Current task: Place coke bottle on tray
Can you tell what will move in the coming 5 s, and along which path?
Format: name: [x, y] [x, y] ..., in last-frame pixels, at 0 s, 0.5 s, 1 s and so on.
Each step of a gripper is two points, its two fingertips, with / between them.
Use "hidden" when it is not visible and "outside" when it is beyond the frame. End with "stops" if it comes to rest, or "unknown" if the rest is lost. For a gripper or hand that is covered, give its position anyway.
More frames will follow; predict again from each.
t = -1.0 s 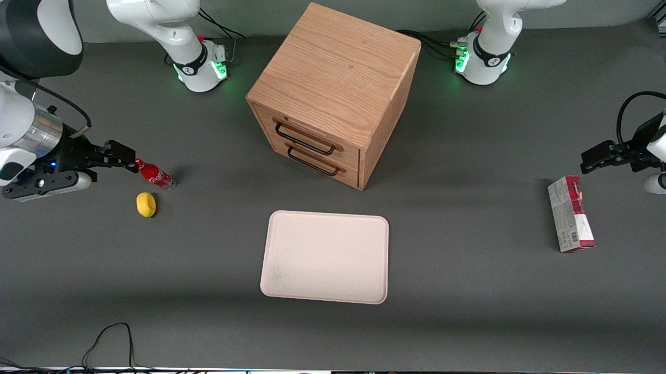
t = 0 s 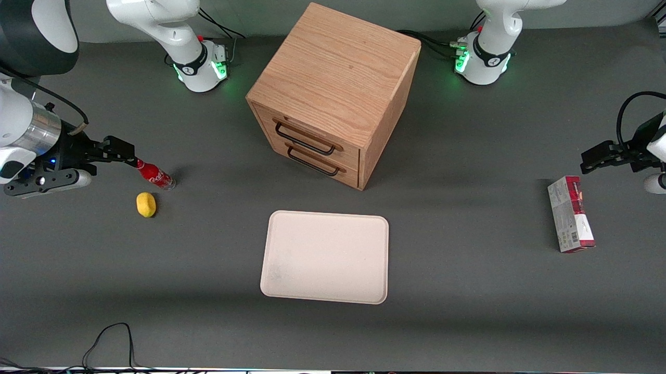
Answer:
gripper: [98, 172]/[135, 163] [90, 166]/[127, 159] [87, 165]/[125, 158] [29, 156]/[68, 149] [51, 148]/[86, 141] [89, 148]/[120, 142] [103, 159]/[133, 153] [122, 173]/[151, 168] [125, 173]/[153, 168] [136, 173]/[145, 171] [141, 170]/[149, 169]

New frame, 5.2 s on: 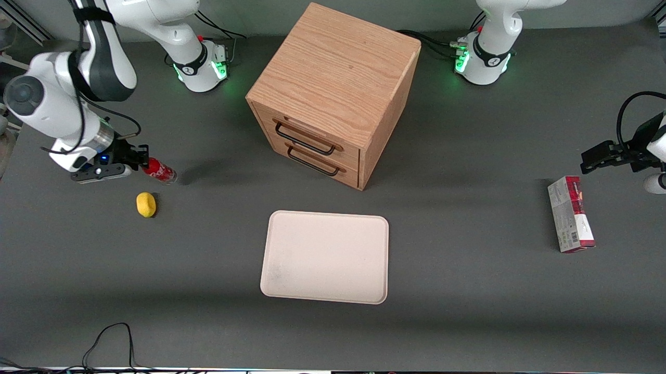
red coke bottle: [157, 169] [137, 172] [130, 179] [165, 212] [214, 251] [253, 268] [273, 279] stops
gripper: [138, 168]/[147, 166] [99, 160]/[110, 158] [97, 180]/[109, 179] [140, 216]/[152, 216] [202, 258]/[212, 260] [250, 267]/[260, 269] [257, 276]/[267, 277] [258, 276]/[271, 278] [252, 271]/[284, 277] [246, 266]/[278, 273] [191, 243]/[228, 244]

